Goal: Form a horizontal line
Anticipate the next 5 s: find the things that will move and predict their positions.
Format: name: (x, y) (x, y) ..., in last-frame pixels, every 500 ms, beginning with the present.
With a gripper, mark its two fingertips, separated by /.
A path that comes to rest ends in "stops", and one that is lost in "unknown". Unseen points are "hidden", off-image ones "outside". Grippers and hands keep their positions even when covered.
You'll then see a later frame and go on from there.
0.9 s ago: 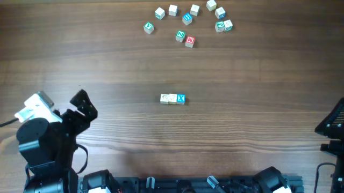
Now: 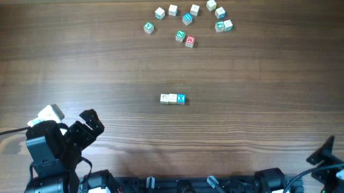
robot's left gripper: (69, 130)/(94, 112) (69, 131)/(94, 112) (69, 131)/(94, 112) (69, 131)/(94, 112) (69, 134)/(94, 115) (66, 110)/(95, 99) (83, 98)/(113, 97) (95, 103)/(122, 102) stops
robot's right gripper: (334, 137)/outside (305, 93)/outside (276, 93)/(302, 103) (271, 95)/(299, 103) (271, 95)/(299, 103) (271, 95)/(299, 103) (271, 95)/(299, 103) (271, 95)/(299, 103) (271, 95)/(299, 103) (271, 95)/(299, 103) (260, 95)/(289, 100)

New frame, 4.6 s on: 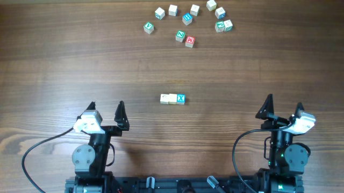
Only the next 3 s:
robot's right gripper: (270, 95)/(298, 103) (258, 96)/(288, 99) stops

